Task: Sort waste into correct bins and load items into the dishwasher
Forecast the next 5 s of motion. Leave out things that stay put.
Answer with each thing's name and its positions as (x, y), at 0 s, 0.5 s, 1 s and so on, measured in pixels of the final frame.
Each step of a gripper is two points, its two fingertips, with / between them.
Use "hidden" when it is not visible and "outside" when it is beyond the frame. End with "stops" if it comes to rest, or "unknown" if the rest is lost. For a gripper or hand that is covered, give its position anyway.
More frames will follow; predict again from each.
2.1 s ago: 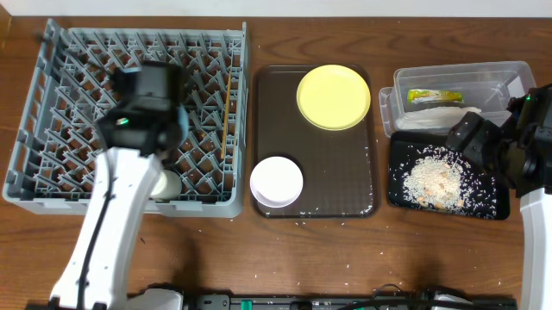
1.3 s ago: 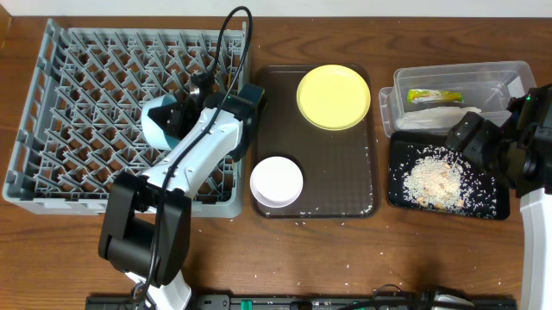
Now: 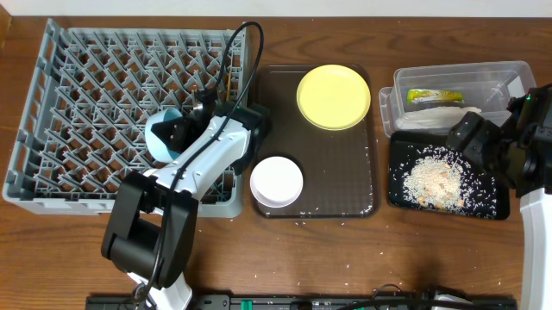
light blue bowl: (166, 135) (161, 135) (178, 138) (189, 144) (197, 149) (197, 149) (204, 151) stops
pale pink bowl: (276, 182) (276, 182) (276, 182) (276, 182) (276, 182) (276, 182) (276, 182) (276, 182) (298, 182) (319, 182) (316, 183)
robot's left gripper: (154, 128)/(155, 129) (150, 129)/(151, 129) (168, 130)/(171, 131) (202, 125)/(212, 127) (164, 130)/(165, 129) (185, 144)/(187, 144) (220, 148)/(223, 147) (267, 162)/(269, 162) (336, 191)/(340, 192) (282, 174)/(302, 178) (293, 181)/(295, 182)

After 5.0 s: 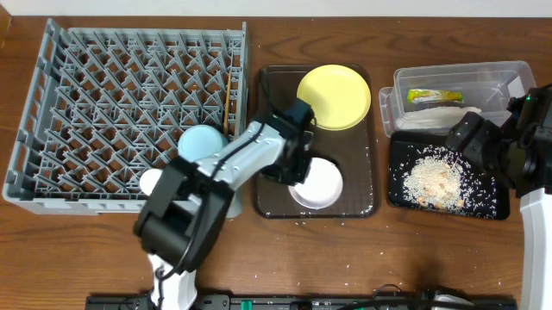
pale pink bowl: (316, 183) (129, 92) (96, 105) (118, 111) (140, 114) (150, 121) (159, 126) stops
robot's left gripper: (293, 181)/(295, 182) (117, 95)/(118, 95) (86, 109)/(87, 109) (108, 106)/(110, 107) (148, 101)/(161, 103) (114, 103)/(116, 102) (156, 120)/(157, 119) (168, 112)/(185, 110) (147, 135)/(190, 132) (161, 139)/(204, 136) (163, 139)/(205, 136)
robot's right gripper: (451, 131)/(492, 158) (451, 131)/(492, 158) (452, 131)/(492, 159) (452, 131)/(492, 158) (452, 131)/(492, 158) (452, 131)/(492, 159) (452, 131)/(492, 159) (452, 131)/(492, 159) (460, 107)/(498, 136) (338, 126)/(367, 146) (340, 130)/(340, 130)

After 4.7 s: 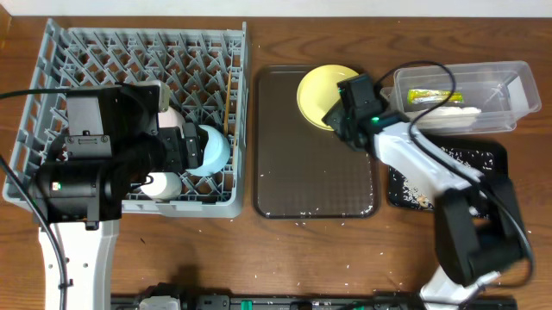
yellow plate: (333, 97) (323, 103) (308, 117) (260, 120) (184, 56) (187, 57) (197, 71) stops
robot's left gripper: (162, 139)/(205, 136) (162, 139)/(208, 136) (216, 126)/(249, 128) (260, 129)/(263, 130) (154, 70)/(160, 71) (192, 62)/(197, 63) (187, 66)/(226, 73) (150, 103)/(205, 107) (108, 136)/(159, 121) (115, 179)/(154, 163) (131, 185)/(167, 169)
robot's right gripper: (332, 113)/(349, 130) (345, 138)/(345, 138) (348, 107)/(348, 107) (331, 117)/(335, 115) (396, 100)/(433, 102) (393, 109)/(433, 113) stops

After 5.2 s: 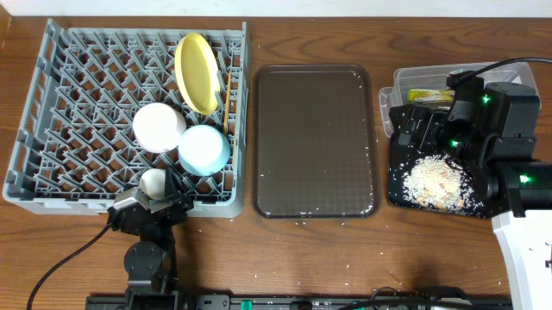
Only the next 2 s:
robot's right gripper: (392, 111)/(434, 116) (401, 122)/(447, 126) (411, 176)/(463, 171) (399, 177)/(447, 172) (398, 178)/(446, 173)

